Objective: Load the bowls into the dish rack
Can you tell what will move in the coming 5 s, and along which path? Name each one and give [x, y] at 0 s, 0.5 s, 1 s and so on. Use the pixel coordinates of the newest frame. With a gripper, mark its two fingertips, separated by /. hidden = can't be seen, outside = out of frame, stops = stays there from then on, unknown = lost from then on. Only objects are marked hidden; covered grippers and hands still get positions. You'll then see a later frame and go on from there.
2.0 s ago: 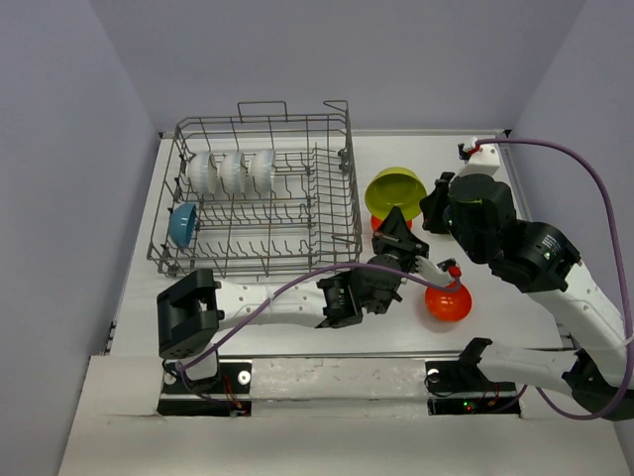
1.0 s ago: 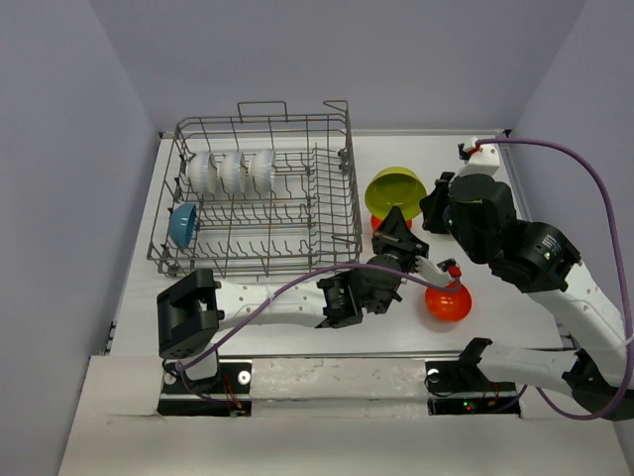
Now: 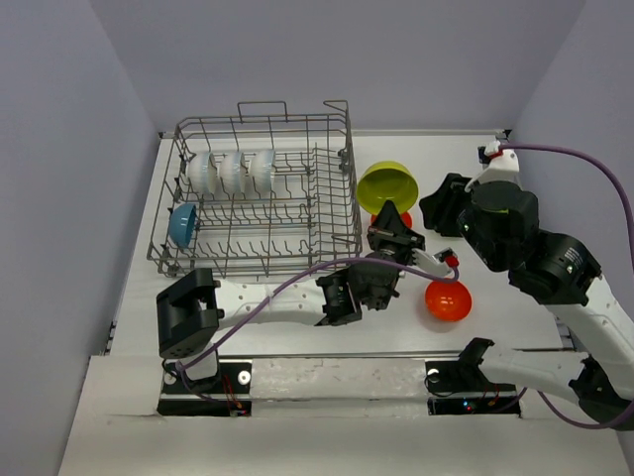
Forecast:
round yellow-green bowl: [386, 188] [355, 150] [324, 112] [296, 71] [305, 95] [305, 111] [305, 113] [311, 115] [315, 123] [324, 137] [328, 145]
robot's left gripper: [391, 204]/[391, 204] [386, 190]/[386, 190] [350, 136]/[350, 136] [319, 92]/[319, 92] [311, 100]/[311, 100] [303, 105]/[303, 105] [305, 112]/[305, 112] [313, 105]/[313, 105] [319, 114]/[319, 114] [329, 129]/[329, 129] [335, 139]/[335, 139]
robot's right gripper: [422, 197]/[436, 199] [437, 194]/[452, 196] [461, 190]/[476, 194] [403, 192]/[420, 194] [368, 197]/[384, 197] [347, 206]/[363, 205] [342, 210]/[358, 208] [342, 213]/[357, 211] stops

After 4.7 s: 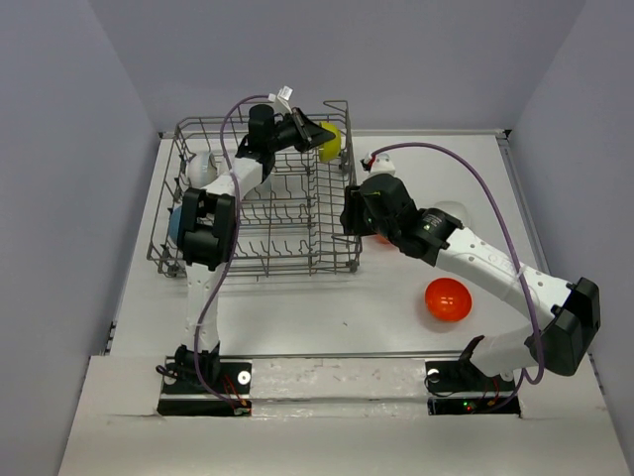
round yellow-green bowl: [329, 142] [328, 147] [329, 153] [328, 154] [327, 156] [321, 157] [316, 156] [312, 152] [306, 148] [294, 147] [310, 145]
robot's left gripper: [334, 134]/[334, 134] [334, 141]/[334, 141] [334, 146]/[334, 146] [334, 147]/[334, 147] [333, 150]/[333, 150] [328, 151]/[328, 151] [322, 149]/[322, 149] [315, 146]/[316, 146] [308, 142]/[309, 142] [302, 141]/[302, 140] [313, 133]/[313, 133]

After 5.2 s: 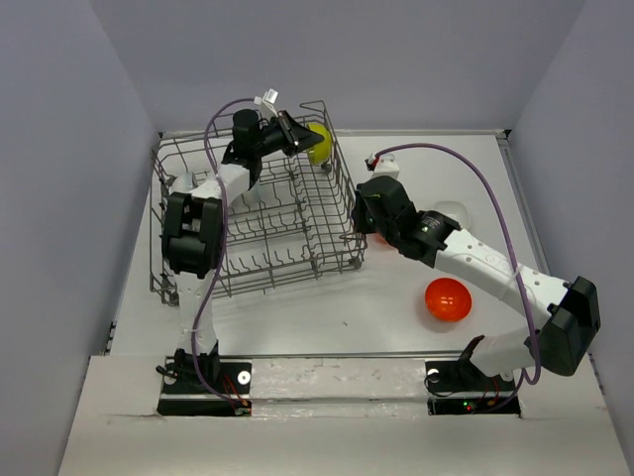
round yellow-green bowl: [318, 144] [322, 154] [322, 160] [318, 166] [318, 167] [320, 170] [319, 169] [317, 166] [309, 162] stops
robot's left gripper: [323, 137]/[323, 137] [327, 146]/[327, 145] [325, 151]/[325, 151] [322, 159]/[322, 158] [320, 159]/[321, 159] [317, 161]/[319, 158] [317, 157]/[317, 157] [314, 155]/[314, 155] [304, 154]/[304, 154] [291, 159]/[291, 159] [277, 161]/[277, 161]

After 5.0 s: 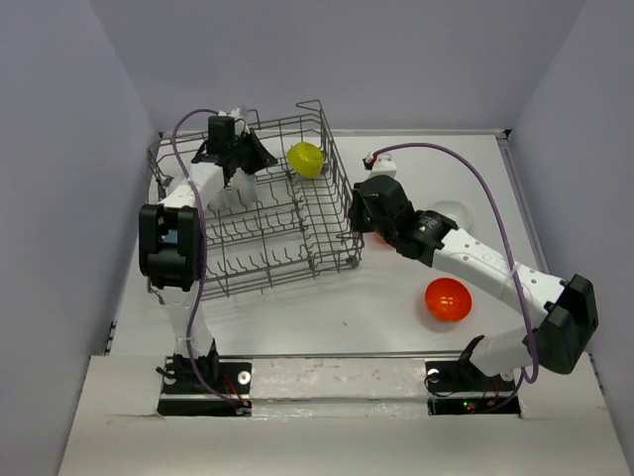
square green bowl with white interior: [450, 217] [450, 217] [450, 217] hidden [450, 217] [450, 217] [450, 217] [450, 217] [449, 217] [451, 203] [456, 182]
robot's left gripper: [277, 161]/[277, 161] [278, 152]/[279, 152] [286, 119]/[290, 118] [287, 114]/[292, 113] [299, 118]/[306, 119] [291, 116]/[301, 118] [295, 119]/[304, 121] [297, 121]/[307, 123] [305, 126]/[314, 128] [309, 131]/[318, 133] [379, 156]/[394, 166]
robot's right gripper: [346, 213]/[348, 213] [346, 213]/[348, 213] [334, 214]/[354, 212] [360, 178]/[384, 179] [440, 184]/[462, 195] [454, 215]/[472, 228] [454, 221]/[469, 236] [456, 221]/[469, 234] [459, 222]/[467, 231] [461, 226]/[461, 226] [475, 187]/[475, 187]

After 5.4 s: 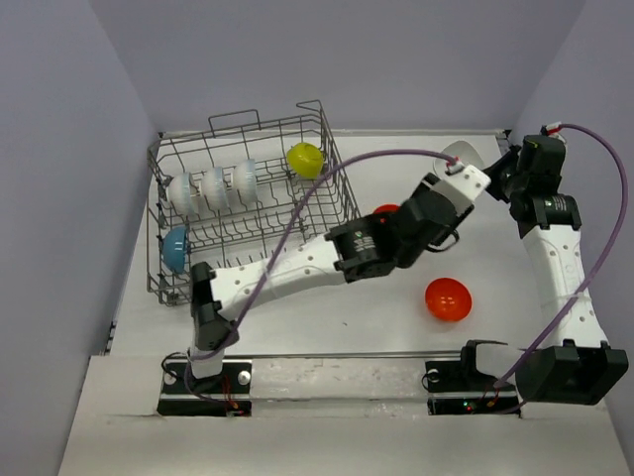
square green bowl with white interior: [460, 165] [456, 170] [433, 152] [418, 163] [403, 175] [392, 184] [393, 186] [395, 186] [398, 186] stops
robot's left gripper: [430, 198]/[447, 211] [431, 193]/[447, 206] [390, 197]/[401, 212] [400, 200]/[407, 215] [405, 196]/[410, 212] [406, 190]/[410, 206] [407, 201]/[410, 217] [400, 197]/[403, 211] stops
robot's right gripper: [477, 172]/[477, 172] [474, 175]/[474, 175] [451, 156]/[451, 156] [428, 171]/[428, 171] [419, 173]/[419, 173] [410, 181]/[410, 181] [412, 182]/[412, 182] [414, 183]/[414, 183] [422, 183]/[422, 183] stops

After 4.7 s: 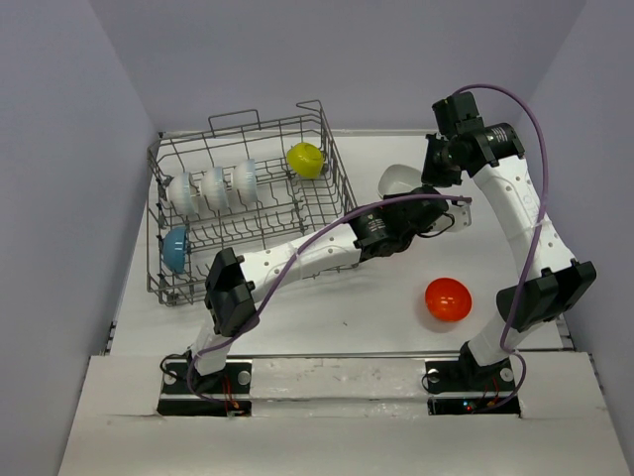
square green bowl with white interior: [401, 185] [401, 186] [403, 185] [405, 179] [406, 174] [406, 176] [386, 167] [342, 157] [300, 150] [303, 161] [304, 167]
robot's left gripper: [398, 196]/[400, 209] [399, 201]/[400, 210] [400, 204]/[401, 211] [407, 199]/[408, 205] [414, 201]/[414, 201] [415, 202]/[415, 202] [404, 177]/[404, 177] [363, 134]/[363, 134] [315, 151]/[315, 151] [306, 157]/[306, 157] [306, 163]/[306, 163]
robot's right gripper: [425, 182]/[425, 182] [425, 182]/[425, 182] [425, 182]/[425, 182] [429, 169]/[432, 170] [429, 156]/[448, 162] [446, 150]/[469, 159] [475, 134]/[498, 147] [416, 160]/[434, 167] [375, 168]/[392, 172] [358, 175]/[375, 178] [340, 188]/[356, 188]

